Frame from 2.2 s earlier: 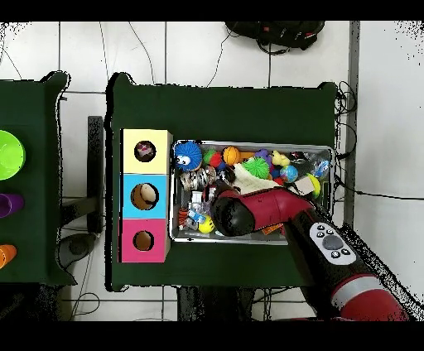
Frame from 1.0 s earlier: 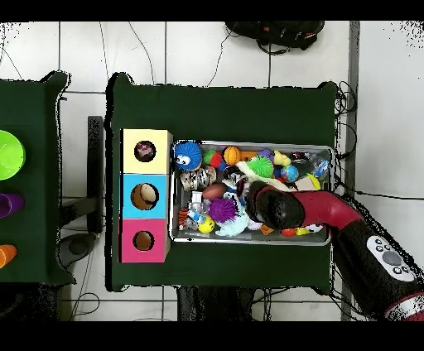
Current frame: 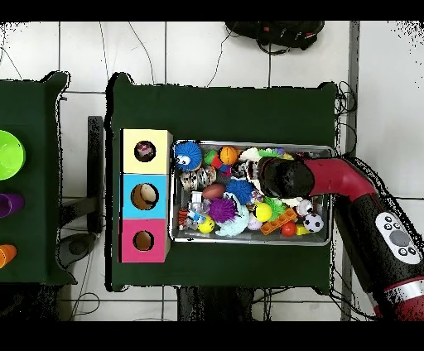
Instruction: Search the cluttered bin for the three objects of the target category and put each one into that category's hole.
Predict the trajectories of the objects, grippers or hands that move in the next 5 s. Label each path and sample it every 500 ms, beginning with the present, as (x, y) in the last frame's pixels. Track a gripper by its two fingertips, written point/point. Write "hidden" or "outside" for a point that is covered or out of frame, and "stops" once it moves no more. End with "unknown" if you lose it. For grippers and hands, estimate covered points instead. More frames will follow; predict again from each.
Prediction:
gripper: (258, 163)/(258, 163) (268, 144)/(268, 144) (276, 135)/(276, 135) (272, 137)/(272, 137) (255, 163)/(255, 163) (243, 183)/(243, 183) (235, 186)/(235, 186) (243, 192)/(243, 192) (250, 195)/(250, 195) (250, 195)/(250, 195) (245, 199)/(257, 198)

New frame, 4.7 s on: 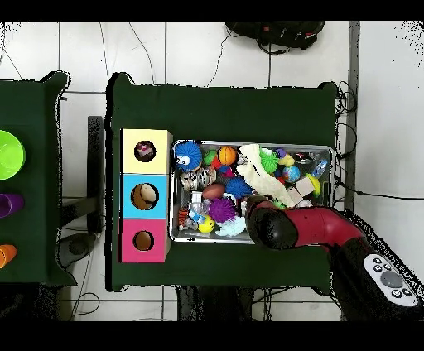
gripper: (249, 196)/(249, 196) (248, 201)/(260, 200) (247, 200)/(260, 199) (239, 195)/(251, 192) (237, 191)/(249, 188) (242, 193)/(254, 190) (274, 202)/(287, 202) (271, 201)/(285, 200) (250, 199)/(263, 197) (245, 200)/(258, 198) (244, 201)/(256, 198)

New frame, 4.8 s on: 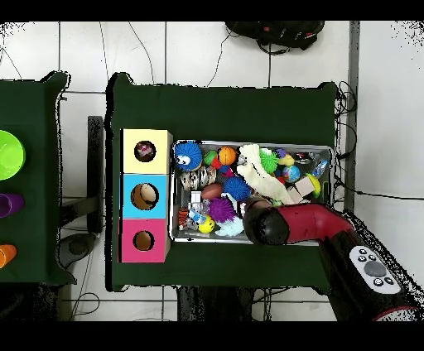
blue spiky ball: (237, 189) (237, 189) (237, 188) (238, 188) (239, 189) (239, 189) (240, 188) (241, 187) (241, 183) (237, 179) hidden
gripper: (245, 200)/(257, 198) (243, 200)/(255, 197) (244, 198)/(256, 195) (245, 196)/(256, 193) (249, 194)/(255, 193) (253, 193)/(253, 193) (252, 195)/(252, 195) (255, 197)/(255, 197) (254, 193)/(254, 193) (235, 189)/(235, 189) (196, 187)/(196, 187)

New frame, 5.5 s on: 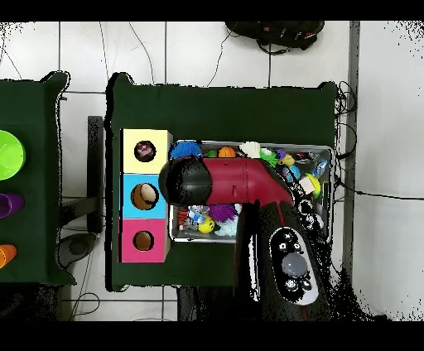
cream cloth: (261, 172) (261, 172) (261, 172) (261, 172) (261, 172) (261, 172) (260, 175) (259, 179) stops
blue spiky ball: (193, 158) (199, 156) (205, 156) (207, 156) stops
gripper: (198, 167)/(198, 167) (211, 168)/(211, 168) (208, 169)/(222, 169) (208, 169)/(222, 169) (208, 165)/(222, 165) (217, 161)/(230, 162) (224, 166)/(237, 166) (221, 179)/(233, 179) (224, 192)/(227, 192) stops

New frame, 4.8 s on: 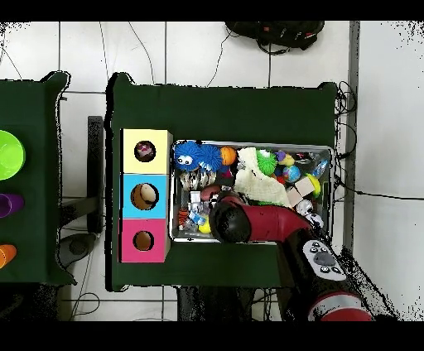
gripper: (227, 191)/(227, 191) (215, 187)/(215, 187) (198, 152)/(198, 152) (176, 128)/(176, 128) (153, 129)/(153, 129) (150, 130)/(150, 130) (154, 129)/(154, 129) (158, 133)/(159, 133) (150, 135)/(165, 136) (148, 137)/(162, 138) (146, 140)/(161, 141)

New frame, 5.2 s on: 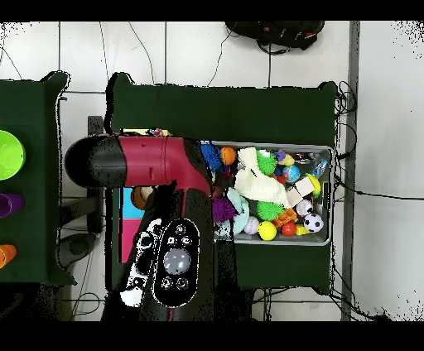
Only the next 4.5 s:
gripper: (147, 140)/(163, 142) (157, 137)/(169, 139) (171, 137)/(171, 137) (170, 126)/(170, 126) (156, 119)/(156, 119) (158, 108)/(158, 108) (169, 104)/(169, 104) (181, 113)/(181, 113) (186, 118)/(186, 118) (184, 116)/(184, 116)

